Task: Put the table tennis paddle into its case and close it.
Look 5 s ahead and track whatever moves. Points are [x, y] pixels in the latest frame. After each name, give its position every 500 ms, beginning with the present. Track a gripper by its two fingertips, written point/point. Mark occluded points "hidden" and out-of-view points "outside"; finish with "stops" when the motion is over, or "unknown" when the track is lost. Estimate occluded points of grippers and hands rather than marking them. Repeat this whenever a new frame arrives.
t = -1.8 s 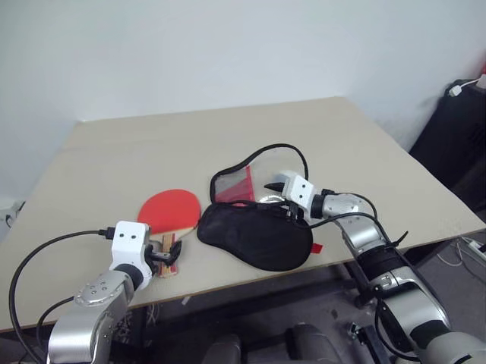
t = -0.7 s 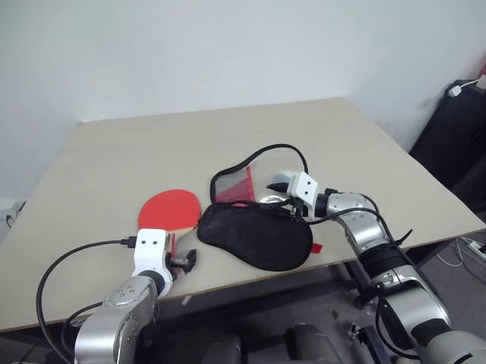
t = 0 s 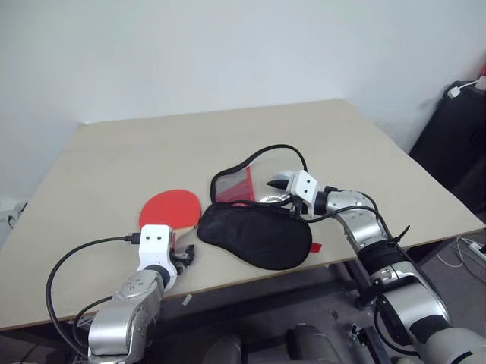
red table tennis paddle: [169, 223] [174, 222] [173, 219] [162, 190] [202, 162] [240, 163] [254, 191] [268, 218] [270, 229] stops
left gripper: [166, 245]/[191, 245] [167, 243]/[185, 243] [165, 240]/[177, 240] [155, 214]/[167, 215] [181, 184]/[192, 191] [209, 178]/[218, 189] [220, 193]/[224, 205] [231, 208]/[231, 221] [232, 214]/[231, 227] stops
right gripper: [267, 184]/[261, 205] [268, 178]/[262, 199] [269, 174]/[262, 195] [270, 175]/[263, 196] [279, 167]/[271, 187] [304, 156]/[291, 173] [329, 155]/[312, 169] [354, 153]/[334, 164] [360, 155]/[338, 166] [360, 158]/[339, 170] [361, 162]/[339, 173]

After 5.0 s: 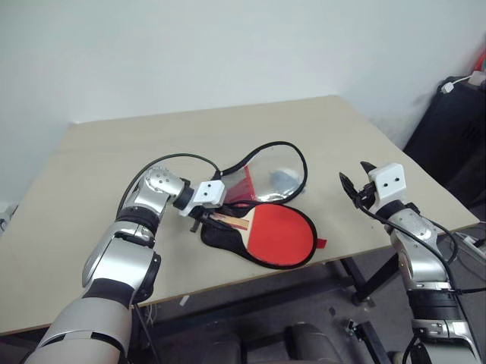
blue and white plush charm: [286, 181] [286, 181] [286, 181] [285, 181] [284, 181] [281, 181] [277, 181] [276, 181] [274, 182] [271, 183] [269, 184]
left gripper: [234, 216]/[232, 229] [235, 216]/[233, 231] [238, 211]/[234, 232] [223, 191]/[227, 208] [208, 171]/[221, 185] [200, 164]/[216, 176] [197, 165]/[213, 177] [196, 169]/[213, 180] [196, 169]/[213, 179] [185, 159]/[202, 165] [171, 147]/[190, 148]
right gripper: [361, 162]/[339, 173] [359, 165]/[338, 176] [358, 168]/[337, 178] [344, 165]/[325, 174] [330, 163]/[313, 169] [315, 161]/[303, 166] [298, 159]/[295, 163] [291, 167]/[288, 170] [291, 167]/[289, 170] [291, 170]/[289, 174] [290, 175]/[288, 178]

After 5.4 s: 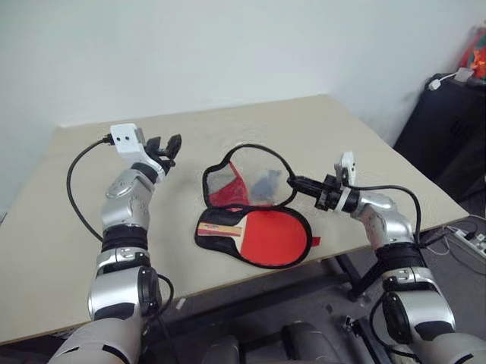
black and red paddle case: [254, 208] [254, 214] [253, 224] [252, 235] stops
left gripper: [159, 137]/[179, 135] [161, 134]/[181, 133] [168, 135]/[188, 134] [177, 135]/[196, 136] [185, 137]/[204, 138] [200, 142]/[218, 144] [231, 161]/[245, 171] [261, 194]/[265, 206] [271, 218]/[272, 224] [272, 225]/[273, 229] [271, 226]/[273, 229]
right gripper: [289, 178]/[288, 182] [285, 191]/[284, 194] [283, 205]/[286, 217] [283, 221]/[290, 242] [296, 229]/[303, 249] [311, 223]/[314, 243] [315, 191]/[312, 209] [312, 170]/[302, 184] [313, 168]/[301, 180] [309, 168]/[295, 178] [301, 166]/[285, 175]

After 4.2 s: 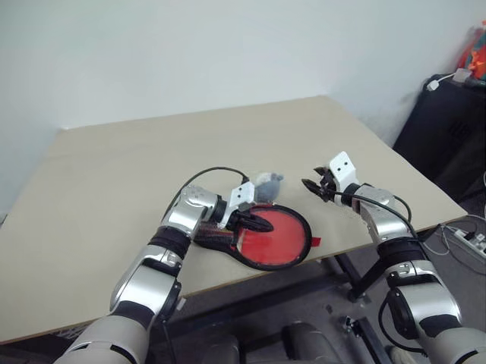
blue and white plush charm: [267, 187] [267, 187] [267, 187] [266, 187] [266, 187] [266, 187] [267, 187] [268, 186] [275, 185] [296, 190] [311, 194]
right gripper: [314, 168]/[301, 180] [306, 167]/[291, 177] [298, 166]/[280, 174] [291, 170]/[272, 176] [283, 178]/[263, 184] [277, 184]/[258, 190] [275, 185]/[260, 190] [273, 186]/[265, 189] [280, 184]/[276, 187] [301, 188]/[297, 192] [317, 193]/[313, 196]

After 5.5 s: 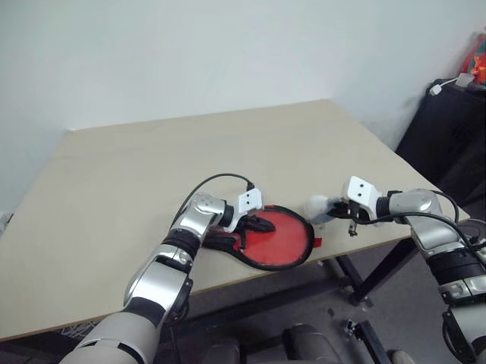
blue and white plush charm: [320, 209] [324, 215] [325, 230] [321, 253] [306, 263] [279, 259] [255, 257] [235, 248] [222, 240] [216, 238] [211, 234]
left gripper: [274, 225]/[276, 229] [275, 226]/[277, 230] [276, 226]/[278, 229] [276, 225]/[277, 229] [275, 224]/[277, 228] [274, 224]/[275, 227] [273, 223]/[274, 227] [273, 223]/[274, 227] [271, 223]/[273, 227] [269, 220]/[271, 224] [263, 206]/[264, 210]
right gripper: [329, 209]/[327, 213] [335, 215]/[333, 220] [339, 230]/[338, 236] [337, 249]/[337, 255] [321, 257]/[321, 264] [291, 253]/[291, 260] [263, 251]/[263, 257] [243, 242]/[243, 248] [229, 236]/[229, 242] [222, 235]/[222, 240] [218, 230]/[217, 236]

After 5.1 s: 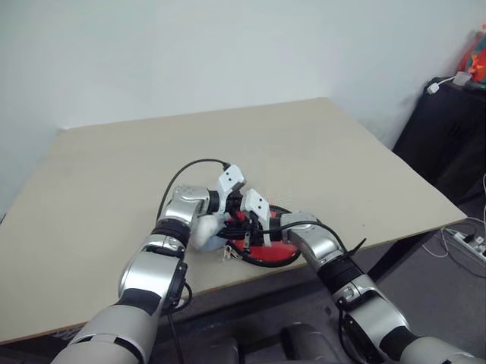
red table tennis paddle: [257, 234] [256, 234] [257, 233] [257, 233] [257, 233] [257, 233] [257, 233] [257, 233] [257, 233] [255, 232] [245, 230]
black and red paddle case: [251, 234] [250, 233] [251, 232] [251, 232] [251, 232] [251, 232] [251, 232] [251, 232] [251, 232] [250, 231] [241, 230]
blue and white plush charm: [210, 233] [207, 239] [211, 237] [213, 237] [213, 237] [213, 237] [213, 237] [214, 237] [214, 237] [192, 237] [166, 224]
left gripper: [261, 202]/[263, 206] [253, 192]/[255, 195] [223, 189]/[224, 192] [208, 212]/[210, 218] [207, 225]/[210, 250] [204, 212]/[209, 234] [210, 224]/[214, 243] [212, 232]/[216, 244] [213, 234]/[216, 240] [190, 234]/[192, 240] [162, 220]/[165, 226]
right gripper: [218, 229]/[216, 234] [216, 225]/[209, 243] [223, 221]/[215, 238] [224, 220]/[217, 237] [224, 220]/[217, 237] [225, 220]/[218, 236] [226, 220]/[219, 236] [237, 221]/[231, 235] [259, 222]/[256, 231] [258, 225]/[256, 229] [257, 227]/[254, 231]

